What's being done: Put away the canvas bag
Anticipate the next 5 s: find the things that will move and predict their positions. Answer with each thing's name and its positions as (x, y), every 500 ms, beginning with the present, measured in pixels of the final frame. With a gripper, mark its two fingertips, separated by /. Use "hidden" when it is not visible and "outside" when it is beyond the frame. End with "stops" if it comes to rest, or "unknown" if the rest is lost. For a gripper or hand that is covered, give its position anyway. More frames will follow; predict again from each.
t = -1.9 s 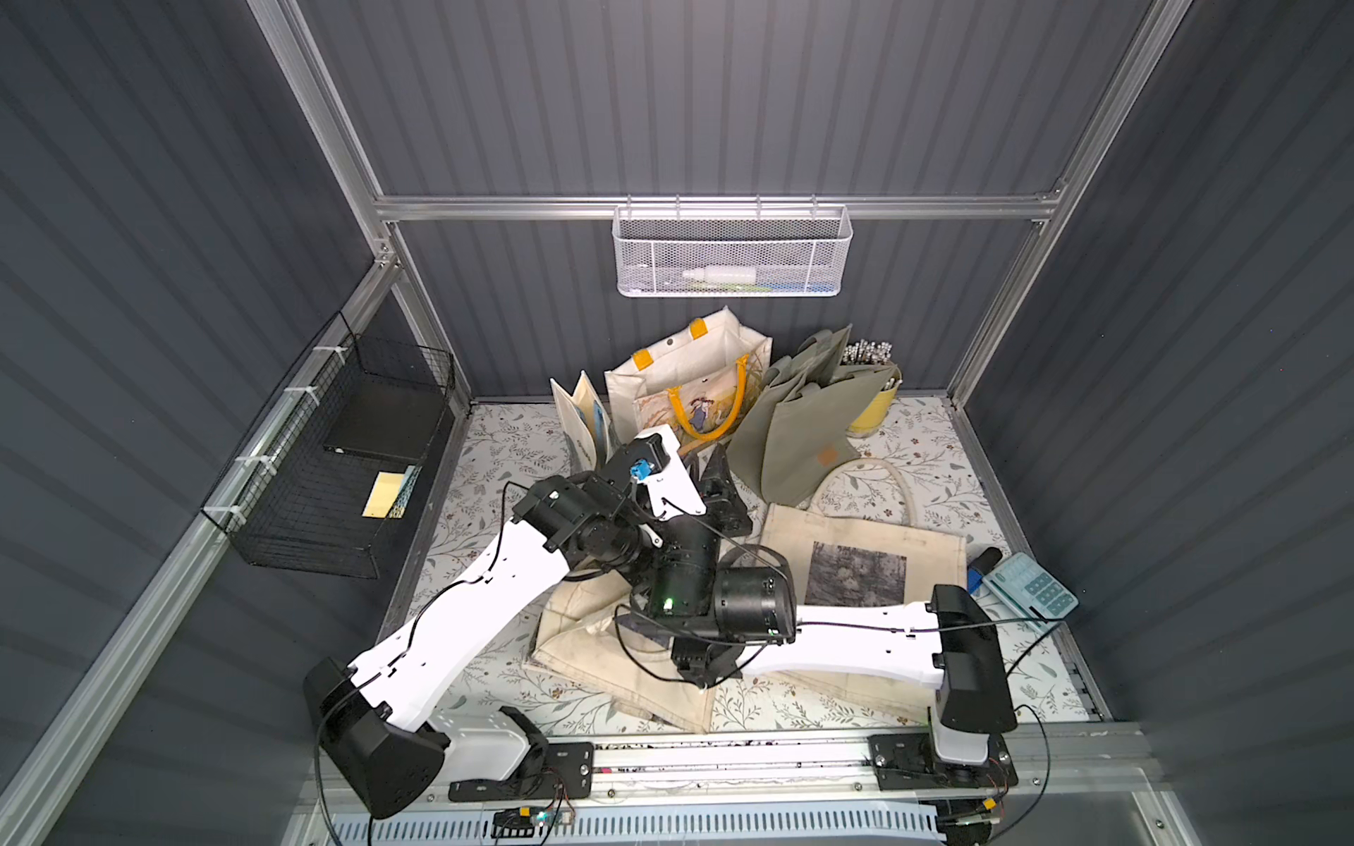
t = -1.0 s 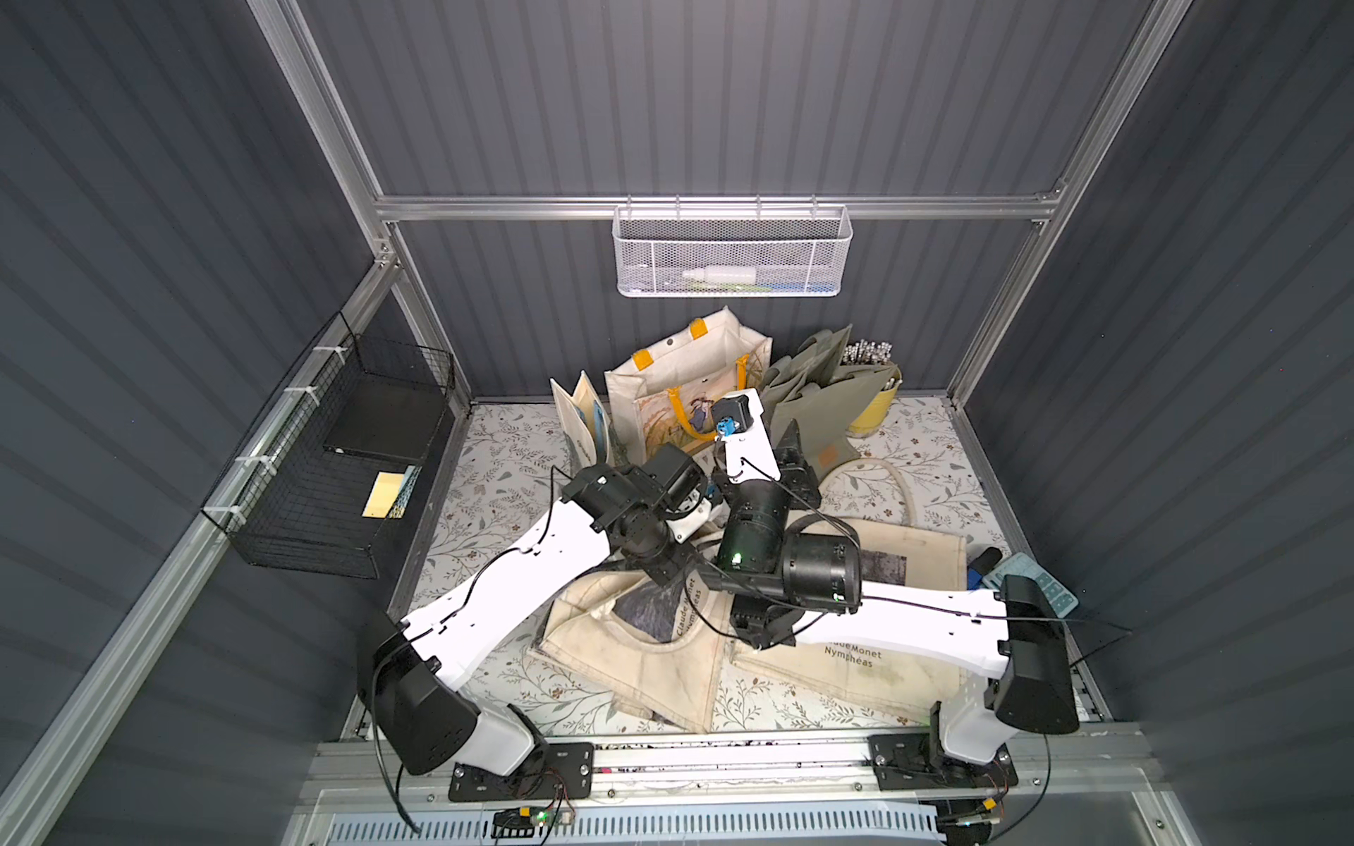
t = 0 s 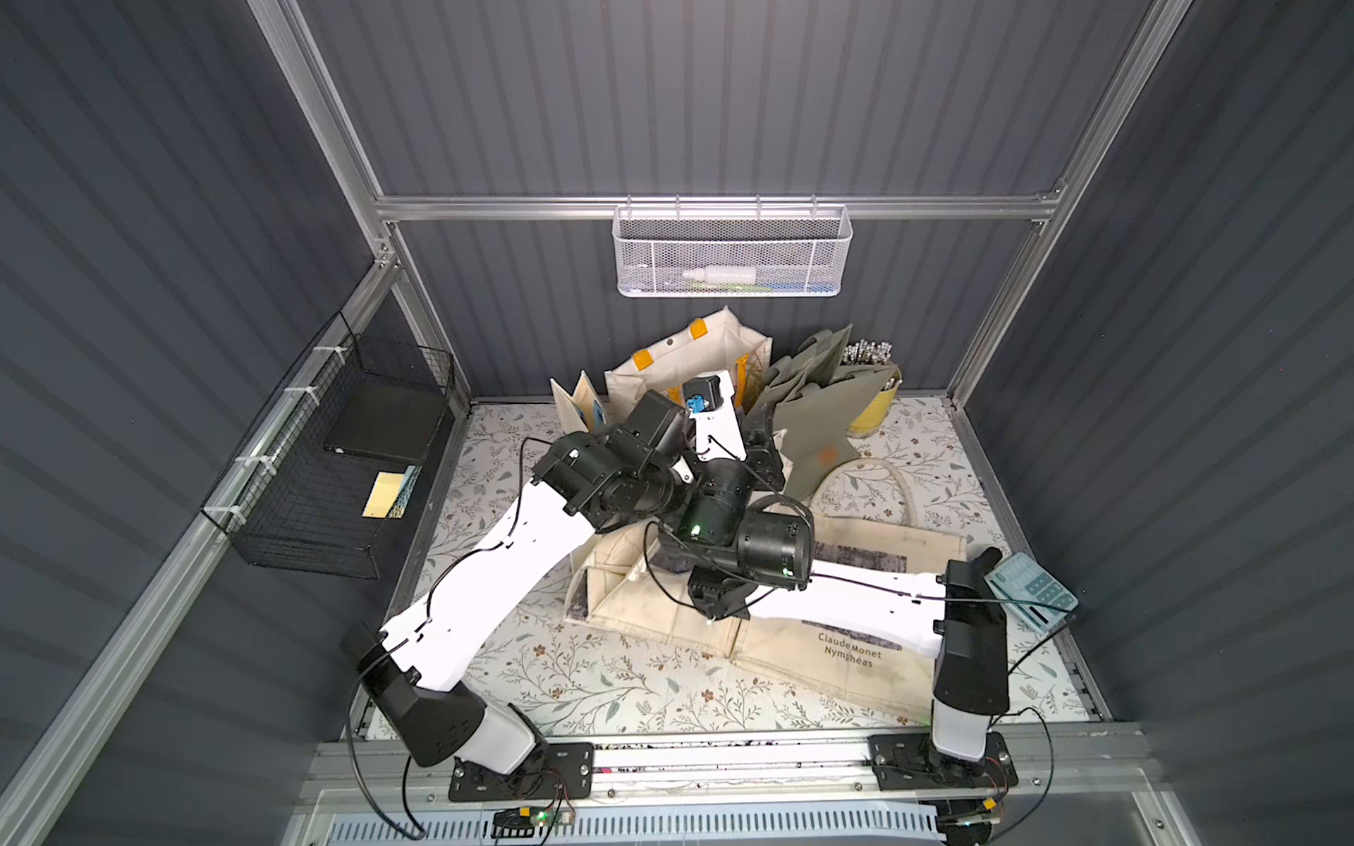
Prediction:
robot's left gripper: (697, 499)/(701, 501) (708, 486)/(712, 488) (697, 502)/(701, 504) (688, 500)/(692, 503) (704, 487)/(707, 489) (713, 487)/(717, 489) (715, 487)/(719, 489) (720, 481)/(724, 483) stops
robot's right gripper: (743, 409)/(771, 407) (743, 408)/(782, 409) (739, 423)/(777, 426) (731, 428)/(768, 425) (728, 434)/(766, 428) (727, 434)/(766, 427) (724, 430)/(766, 422) (728, 423)/(785, 408) (715, 415)/(773, 410) (701, 382)/(752, 380) (721, 429)/(767, 422)

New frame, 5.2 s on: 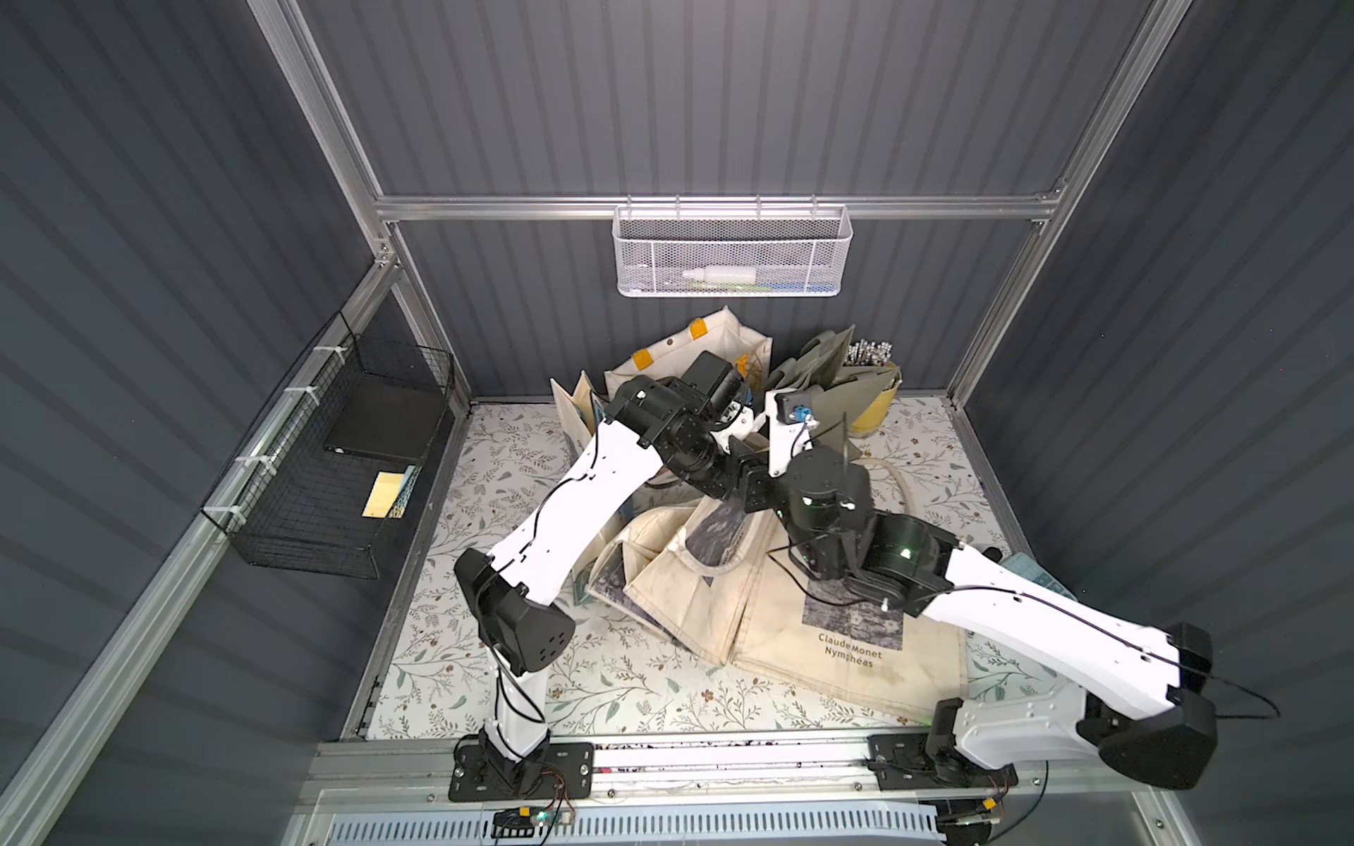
cream canvas Monet tote bag: (694, 558) (695, 554) (701, 547) (717, 532) (769, 489) (809, 438) (812, 376) (815, 314) (816, 282) (820, 284) (830, 294)
robot's left gripper: (730, 486)/(734, 488) (728, 486)/(732, 488) (717, 499)/(720, 502) (729, 477)/(733, 479) (782, 443)/(786, 443) (802, 400)/(806, 400) (784, 342)/(789, 342) (768, 272)/(773, 271) (773, 263)/(778, 261) stops
robot's right gripper: (734, 437)/(776, 429) (774, 452)/(819, 439) (819, 469)/(857, 450) (818, 505)/(848, 479) (835, 510)/(871, 483) (871, 476)/(924, 444) (850, 484)/(917, 435) (816, 525)/(871, 472) (789, 506)/(845, 465) (799, 489)/(856, 455) (802, 473)/(858, 452)

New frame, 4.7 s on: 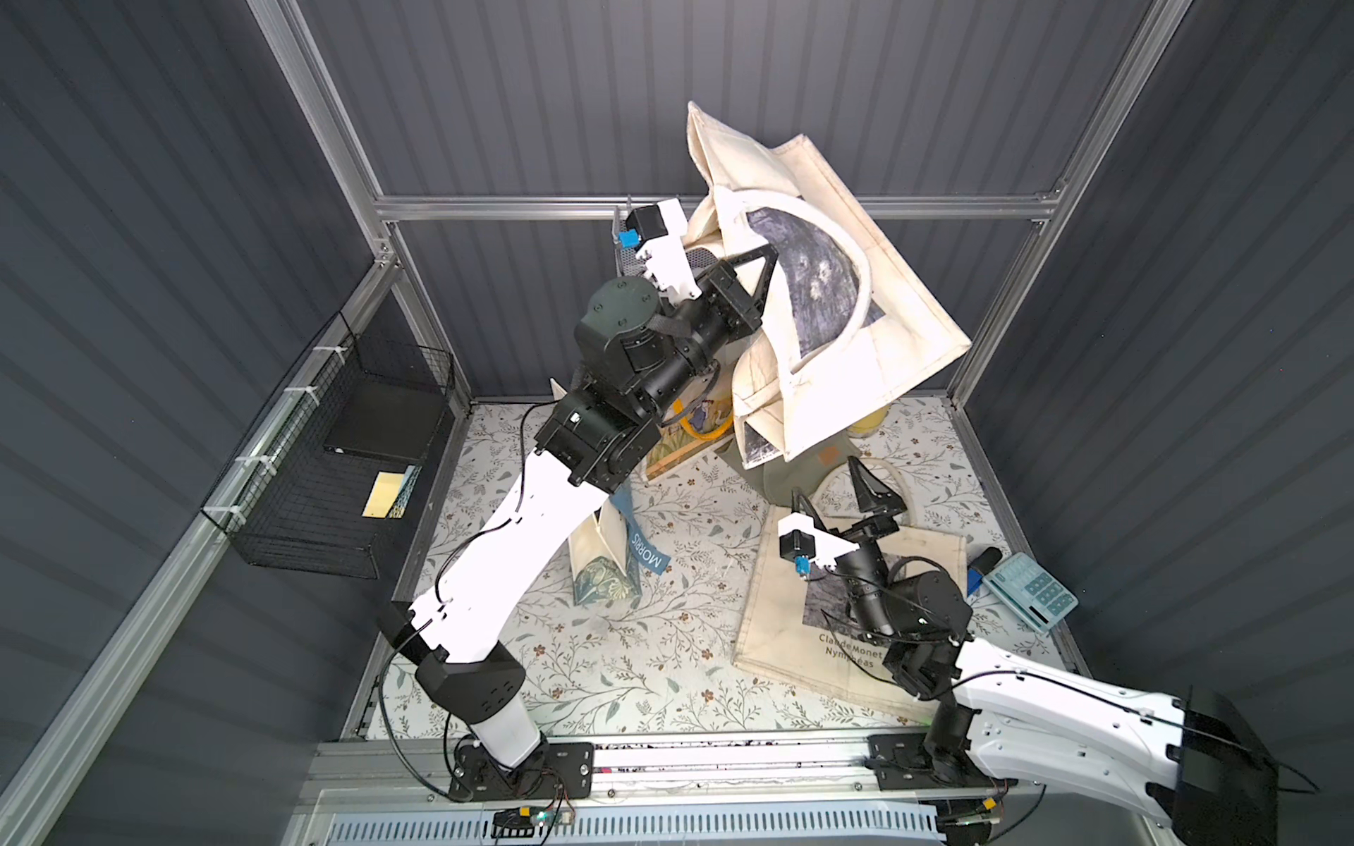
cream canvas Monet tote bag: (825, 288) (834, 300) (844, 314) (850, 326) (850, 326) (850, 350) (864, 364) (898, 378) (946, 371) (929, 366) (909, 357)
robot's left gripper: (770, 254)/(773, 251) (778, 260)/(781, 257) (788, 266)/(791, 263) (795, 279)/(798, 276) (801, 278)/(804, 275) (810, 299)/(813, 296) (803, 312)/(808, 307) (810, 308)/(822, 300) (799, 329)/(833, 313) (782, 338)/(829, 351) (728, 425)/(777, 470)
robot's right gripper: (798, 486)/(852, 457) (814, 464)/(876, 449) (817, 457)/(877, 445) (807, 446)/(859, 435) (829, 438)/(848, 435) (831, 437)/(851, 434) (870, 433)/(874, 433) (938, 411)/(943, 409) (987, 364)/(993, 362) (1041, 292)/(1048, 290) (1017, 302)/(1023, 300)

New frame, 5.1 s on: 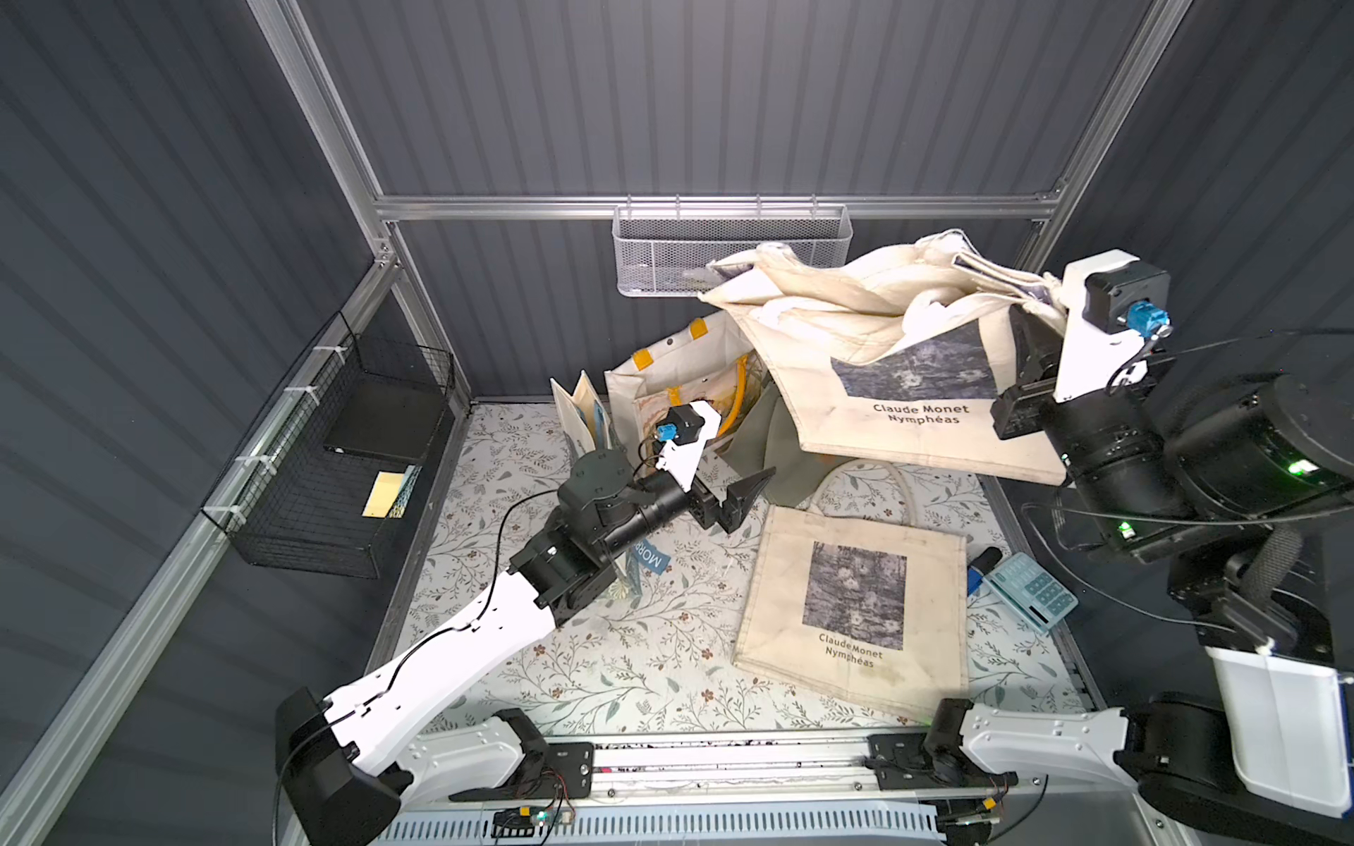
cream canvas Monet tote bag: (905, 355) (910, 366) (888, 381) (902, 383) (904, 388) (906, 394) (900, 396) (905, 385) (912, 374) (914, 366) (885, 386)
robot's left gripper: (723, 421)/(773, 469) (679, 369)/(727, 405) (691, 313)/(716, 352) (696, 356)/(715, 396) (726, 336)/(741, 381) (727, 373)/(743, 419) (713, 396)/(732, 448) (714, 404)/(733, 455) (729, 360)/(747, 403) (740, 315)/(753, 366) (751, 343)/(751, 353)
robot's right gripper: (1019, 305)/(1025, 303) (1030, 312)/(1036, 310) (1000, 324)/(1005, 322) (1022, 327)/(1028, 325) (1022, 330)/(1027, 328) (1031, 335)/(1036, 334) (1027, 334)/(1032, 332) (1034, 328)/(1039, 326) (1025, 330)/(1031, 328) (1047, 332)/(1053, 330) (1012, 359)/(1016, 357)

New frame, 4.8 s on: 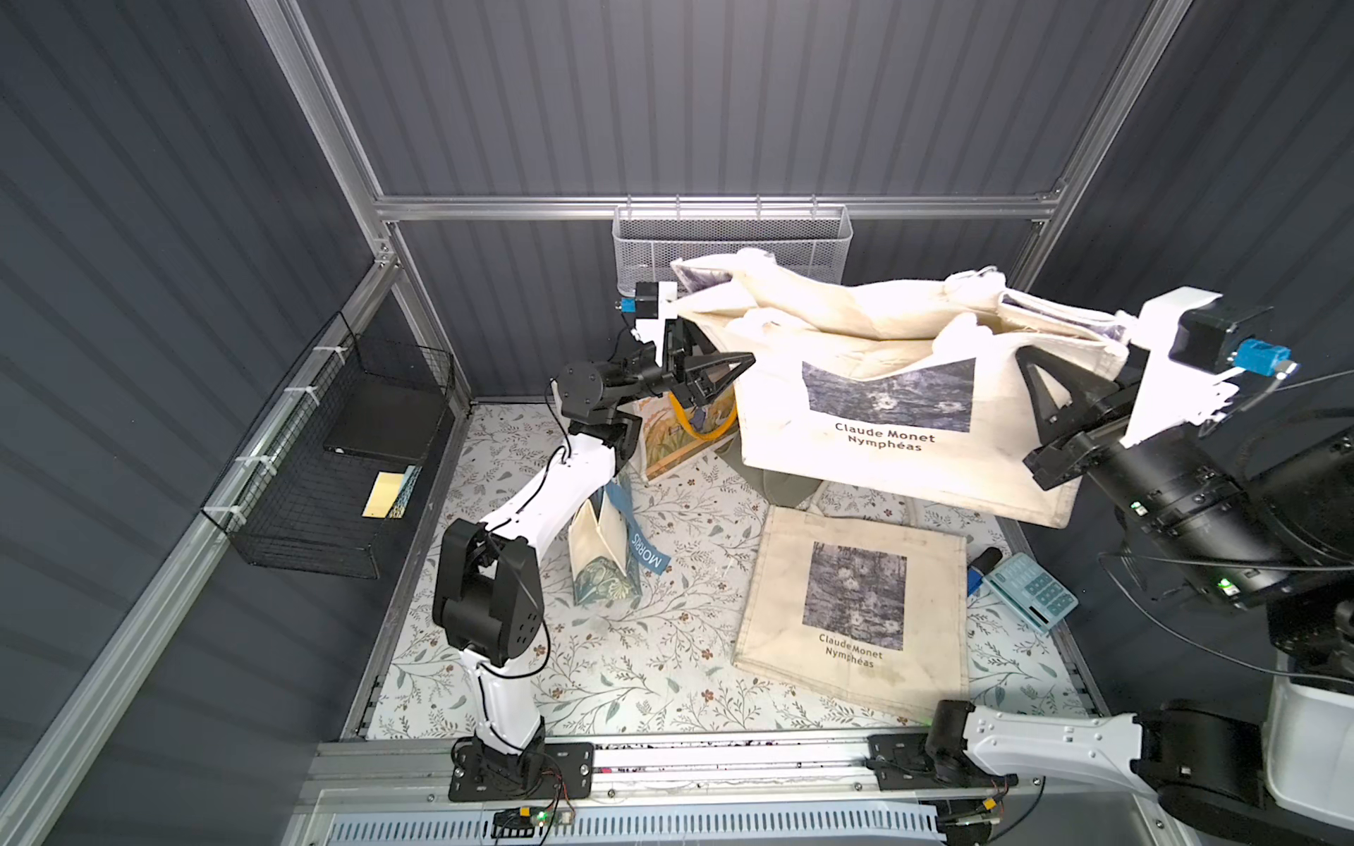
cream canvas Monet tote bag: (893, 385) (874, 388) (853, 391) (851, 390) (872, 325) (807, 324) (799, 338) (811, 350) stops
robot's left gripper: (748, 322)/(752, 356) (746, 369)/(746, 371) (721, 362)/(722, 364) (717, 349)/(718, 350) (719, 335)/(719, 335) (723, 316)/(723, 315) (804, 328)/(804, 328) (800, 328)/(800, 328) (794, 300)/(795, 301) stops
robot's right gripper: (1022, 348)/(1026, 345) (996, 364)/(1000, 362) (979, 366)/(984, 365) (979, 399)/(1014, 394) (1004, 421)/(1068, 409) (1013, 460)/(1058, 444) (988, 465)/(1042, 446) (879, 529)/(946, 484) (843, 497)/(906, 455) (833, 474)/(889, 438) (856, 448)/(926, 422)

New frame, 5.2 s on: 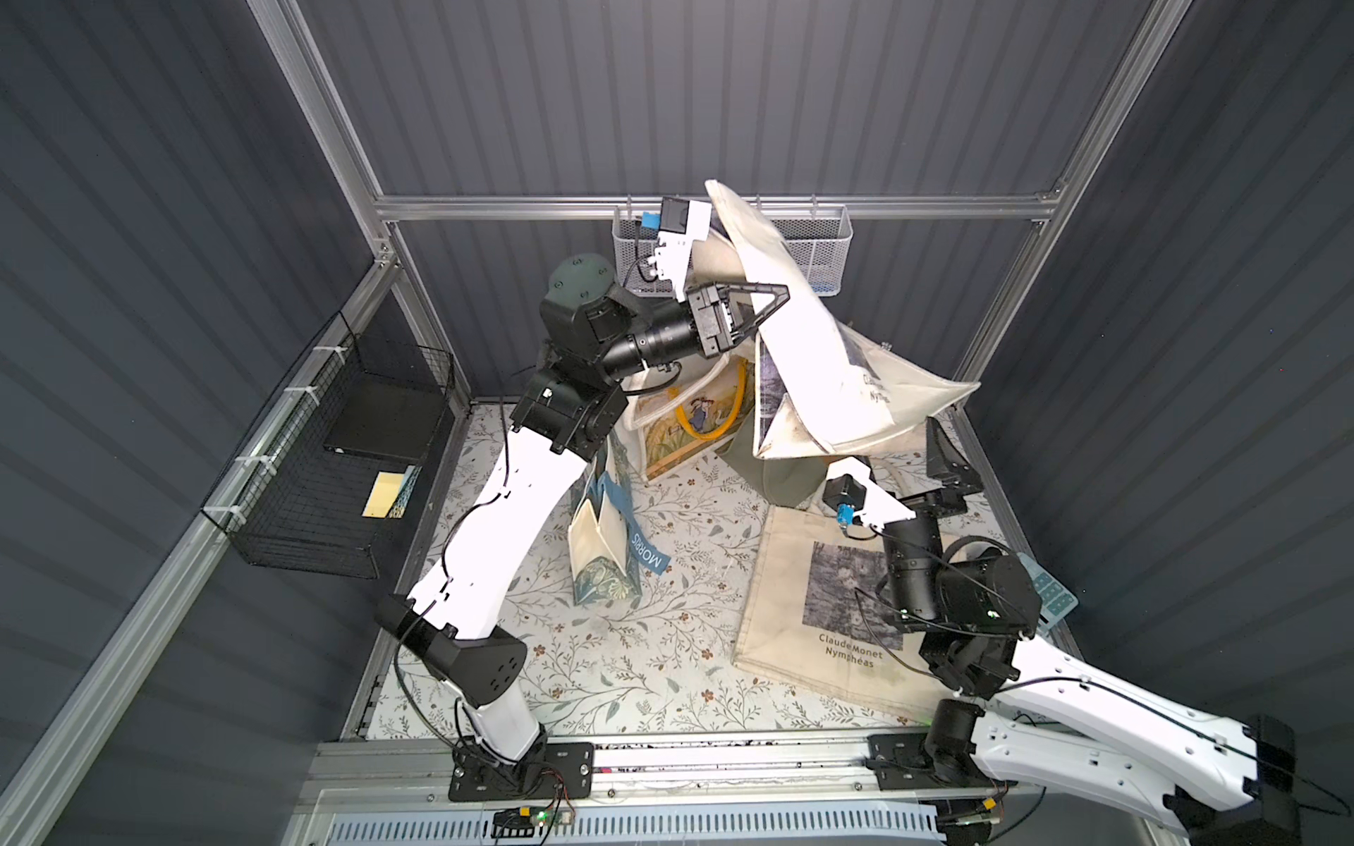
cream canvas Monet tote bag: (819, 349) (795, 345) (799, 356) (804, 376) (794, 401) (784, 432) (781, 465) (779, 496) (786, 510) stops
robot's left gripper: (786, 293)/(787, 293) (784, 292)/(785, 292) (769, 296)/(770, 295) (749, 310)/(765, 307) (697, 338)/(738, 368) (645, 352)/(701, 406) (663, 371)/(710, 427) (707, 380)/(733, 453) (730, 399)/(744, 471) (792, 429)/(800, 520) (805, 444)/(812, 515)
robot's right gripper: (862, 443)/(933, 418) (850, 452)/(868, 439) (858, 441)/(861, 439) (913, 414)/(918, 411) (924, 405)/(930, 401) (909, 405)/(914, 401) (977, 381)/(984, 377) (881, 405)/(885, 400) (882, 411)/(886, 407) stops

